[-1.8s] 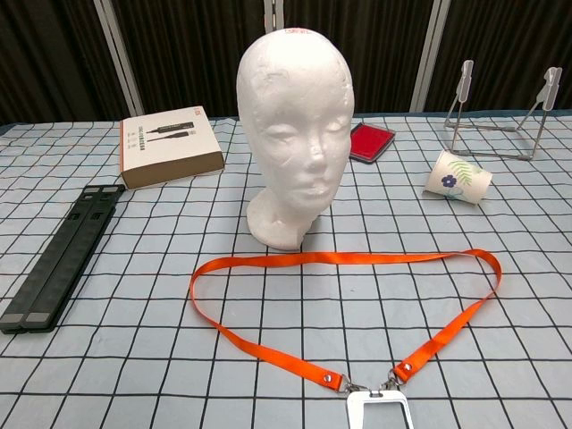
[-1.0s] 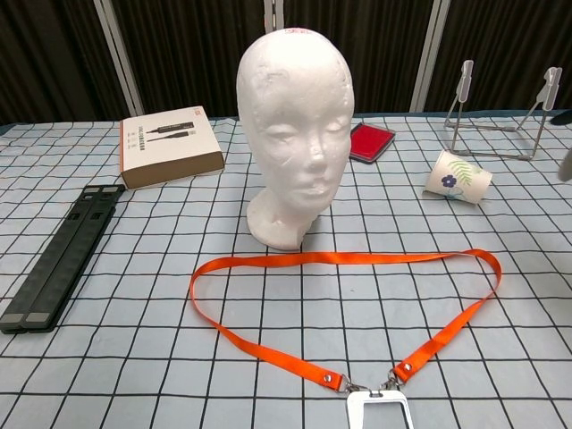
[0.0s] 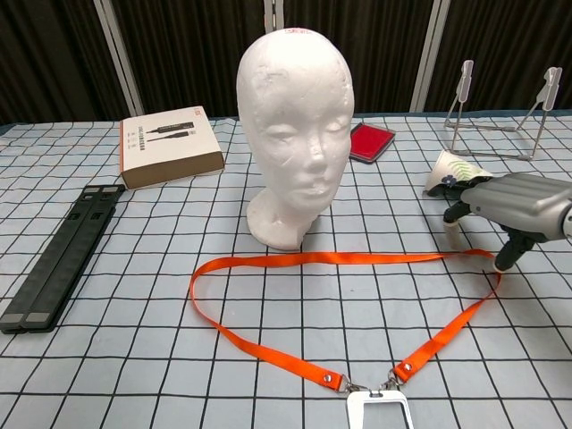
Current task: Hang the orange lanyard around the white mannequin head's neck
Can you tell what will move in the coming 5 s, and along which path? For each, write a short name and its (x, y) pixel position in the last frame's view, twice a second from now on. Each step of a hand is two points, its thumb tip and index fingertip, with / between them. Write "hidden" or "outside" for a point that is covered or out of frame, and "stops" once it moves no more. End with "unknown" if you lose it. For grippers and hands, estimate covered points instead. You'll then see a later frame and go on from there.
orange lanyard with badge holder: (346, 326) (347, 327) (347, 326) (350, 322) (351, 319) (352, 317) (353, 316) (353, 316) (353, 317) (351, 315) (344, 293)
left robot hand: outside outside outside (0, 165)/(13, 113) (107, 209)/(122, 171) (205, 249)/(220, 223) (229, 265)/(240, 244) (233, 267)/(239, 254) (230, 264)/(233, 258) (220, 258)/(221, 254) (186, 216)/(186, 210)
right robot hand: (474, 257)/(456, 248) (476, 256)/(468, 251) (473, 251)/(468, 248) (481, 242)/(477, 239) (482, 234)/(478, 231) (485, 227)/(480, 224) (488, 225)/(484, 221) (489, 226)/(484, 221) (491, 228)/(485, 224) (494, 222)/(488, 218) (500, 181)/(493, 177)

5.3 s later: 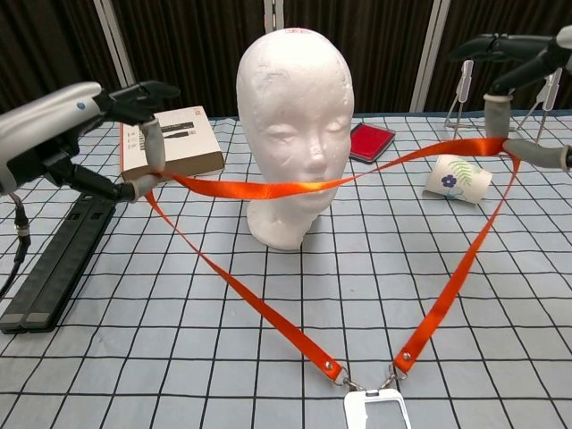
orange lanyard with badge holder: (337, 273) (331, 196) (321, 148) (312, 120) (307, 148) (292, 209) (292, 214) (292, 214) (292, 214) (292, 216) (294, 225)
left robot hand: (157, 179)/(157, 172) (168, 92)/(164, 84) (176, 42)/(172, 34) (165, 35)/(161, 23) (177, 86)/(179, 50) (132, 87)/(113, 13) (68, 86)/(36, 0) outside outside outside outside
right robot hand: (504, 145)/(497, 139) (486, 61)/(479, 52) (469, 8)/(462, 1) (470, 6)/(463, 2) (452, 33)/(442, 14) (499, 44)/(498, 0) (570, 48)/(565, 19) (554, 149)/(511, 115) (472, 216)/(402, 206) (434, 244)/(372, 234) (445, 279)/(374, 270)

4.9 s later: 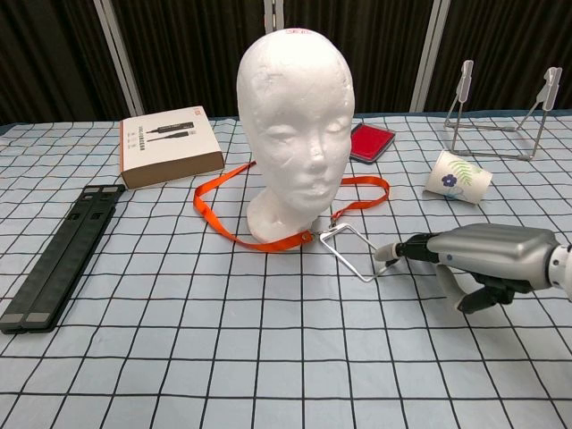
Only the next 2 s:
orange lanyard with badge holder: (292, 220) (300, 246) (314, 271) (317, 276) (317, 276)
right robot hand: (442, 266)/(374, 256) (459, 330)/(374, 322) (497, 401)/(391, 394) (537, 275)/(431, 274) outside

